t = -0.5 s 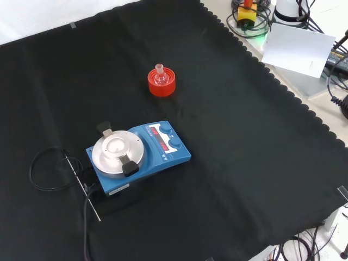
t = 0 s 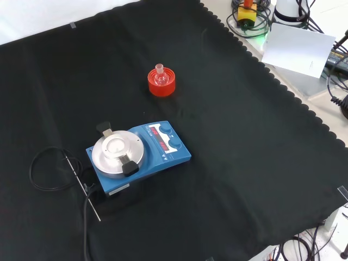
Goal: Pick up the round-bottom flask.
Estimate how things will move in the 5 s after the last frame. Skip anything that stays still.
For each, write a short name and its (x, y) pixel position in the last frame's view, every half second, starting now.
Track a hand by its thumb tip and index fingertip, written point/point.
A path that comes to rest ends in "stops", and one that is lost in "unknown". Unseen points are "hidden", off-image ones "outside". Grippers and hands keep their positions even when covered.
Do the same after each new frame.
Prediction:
white five-fingered robot hand: outside outside outside outside outside (165, 27)/(137, 18) (167, 42)/(142, 36) (169, 58)/(147, 54) (167, 64)/(146, 60) (169, 71)/(148, 67) (167, 71)/(146, 66)

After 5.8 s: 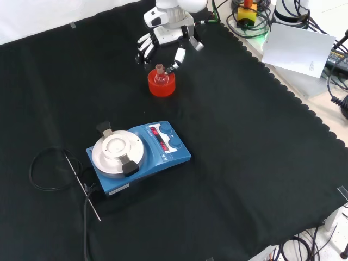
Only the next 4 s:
small glass round-bottom flask: (161, 76) (161, 77) (160, 77) (160, 77) (160, 77) (160, 77) (160, 78) (157, 75) (155, 67)
white five-fingered robot hand: (167, 71)/(146, 67) (166, 71)/(148, 67) (165, 71)/(150, 67) (165, 73)/(148, 69) (165, 76)/(146, 71) (164, 77)/(145, 72) (164, 78)/(149, 73) (163, 76)/(148, 71) (162, 67)/(146, 61)

